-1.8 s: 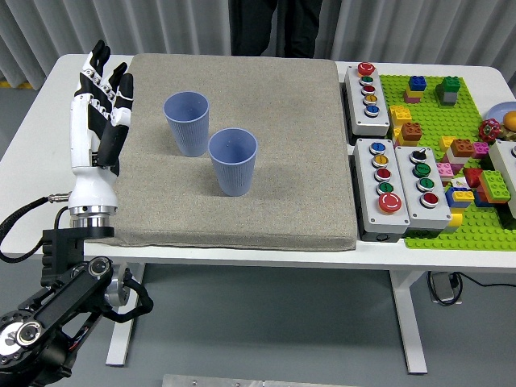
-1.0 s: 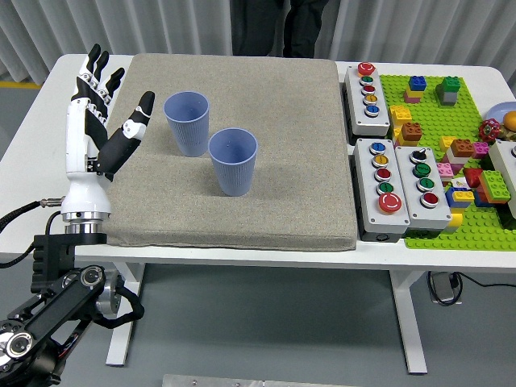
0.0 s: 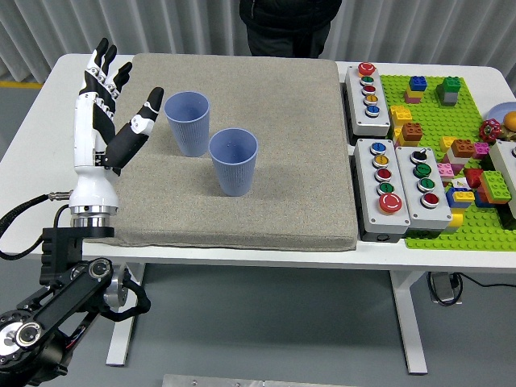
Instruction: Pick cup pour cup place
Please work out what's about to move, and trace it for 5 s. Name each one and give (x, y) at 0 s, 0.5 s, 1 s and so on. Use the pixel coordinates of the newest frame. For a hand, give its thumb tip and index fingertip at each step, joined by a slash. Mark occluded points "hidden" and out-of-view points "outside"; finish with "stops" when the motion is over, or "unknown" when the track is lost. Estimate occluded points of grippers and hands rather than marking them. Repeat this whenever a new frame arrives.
white robot hand: (160, 88)/(106, 39) (166, 85)/(113, 36) (170, 86)/(117, 38) (168, 85)/(115, 37) (163, 81)/(110, 35) (161, 83)/(109, 39) (170, 99)/(122, 56) (179, 113)/(135, 70) (188, 132)/(148, 92) (196, 136)/(157, 96) (202, 140)/(165, 101)
human hand on the left: outside outside (337, 42)/(332, 65) (273, 60)/(246, 77) (231, 72)/(188, 83) (234, 67)/(190, 79) (239, 52)/(198, 70) (236, 35)/(201, 53) (209, 1)/(169, 11) (212, 1)/(168, 13) (216, 4)/(168, 20)
human hand on the right: outside outside outside outside outside (503, 45)/(496, 48) (507, 54)/(501, 58) (511, 55)/(506, 58) (512, 55)/(507, 58) stops

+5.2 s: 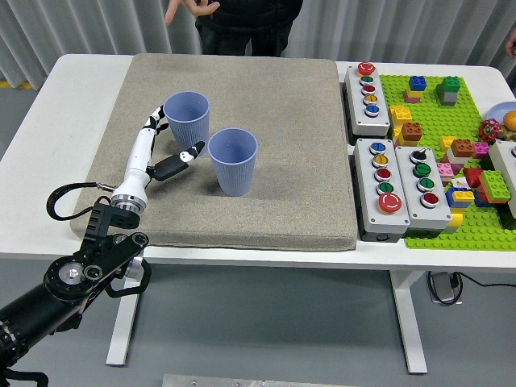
white robot hand: (203, 143)/(167, 103) (203, 133)/(167, 94) (207, 130)/(170, 92) (208, 127)/(172, 91) (209, 125)/(173, 90) (215, 122)/(178, 86) (215, 119)/(184, 86) (216, 119)/(185, 86) (217, 117)/(184, 82) (212, 117)/(178, 81) (208, 124)/(171, 88)
human hand on the left: (218, 5)/(168, 23) (218, 2)/(168, 23) (228, 4)/(179, 24) (229, 2)/(183, 19) outside outside outside outside outside outside outside

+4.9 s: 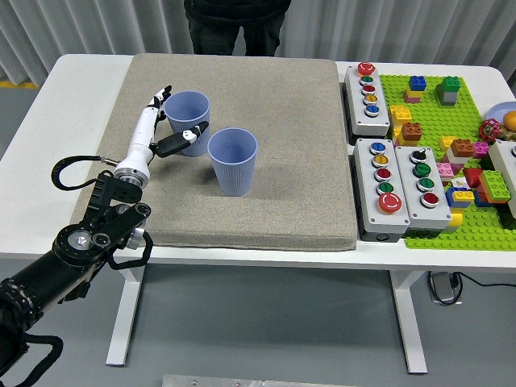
blue plastic cup: (189, 123) (189, 123) (189, 123) (189, 123) (190, 123) (190, 124) (193, 125) (199, 117) (192, 93) (181, 93) (190, 98)
white robot hand: (207, 123)/(170, 86) (210, 130)/(177, 94) (213, 128)/(179, 93) (215, 128)/(181, 94) (216, 124)/(183, 96) (215, 125)/(183, 99) (217, 127)/(185, 100) (224, 120)/(192, 93) (215, 108)/(185, 71) (204, 117)/(184, 69) (209, 126)/(198, 71)

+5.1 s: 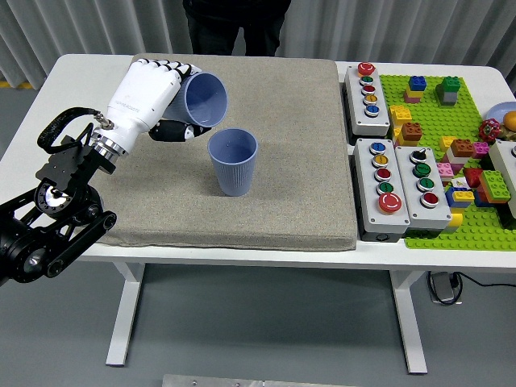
blue plastic cup: (193, 99) (197, 99) (203, 100) (202, 97) (203, 98) (208, 104) (208, 105) (210, 108) (210, 110) (211, 112) (211, 115)
white robot hand: (211, 127)/(202, 72) (214, 126)/(208, 71) (216, 128)/(216, 74) (215, 125)/(214, 69) (215, 126)/(217, 70) (217, 133)/(222, 77) (217, 134)/(223, 79) (218, 137)/(225, 83) (216, 139)/(225, 85) (216, 141)/(225, 87) (216, 143)/(227, 91)

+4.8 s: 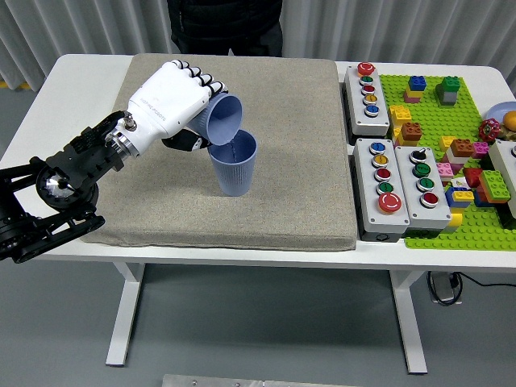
blue plastic cup: (212, 114) (210, 115) (212, 109) (214, 107) (214, 107) (213, 106) (212, 106) (213, 106) (213, 106) (213, 99) (195, 83)
white robot hand: (217, 143)/(227, 90) (215, 143)/(226, 92) (217, 138)/(228, 85) (218, 136)/(230, 83) (218, 134)/(231, 83) (216, 133)/(230, 83) (216, 133)/(229, 82) (217, 133)/(230, 83) (217, 134)/(230, 83) (216, 127)/(229, 74) (212, 109)/(199, 53)

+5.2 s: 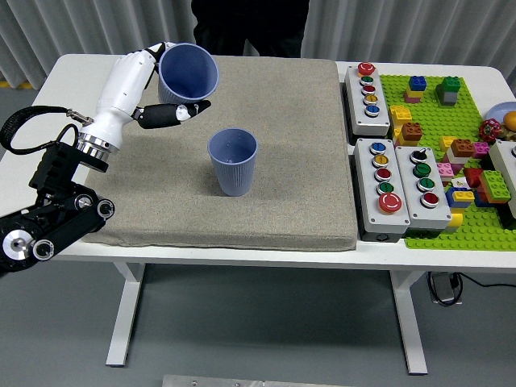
blue plastic cup: (186, 77) (137, 83) (158, 119) (155, 138) (158, 142) stops
white robot hand: (210, 102)/(184, 46) (165, 84)/(117, 62) (186, 121)/(140, 97) (182, 138)/(140, 115) (184, 144)/(144, 119) (189, 146)/(150, 118) (188, 145)/(149, 110) (188, 146)/(147, 106) (187, 145)/(145, 104) (179, 144)/(137, 106) (172, 138)/(131, 102)
human hand on the left: outside outside outside outside (139, 3)/(133, 6) outside (132, 6)/(129, 9) outside (135, 6)/(131, 8) (144, 19)/(134, 21) (148, 22)/(137, 23)

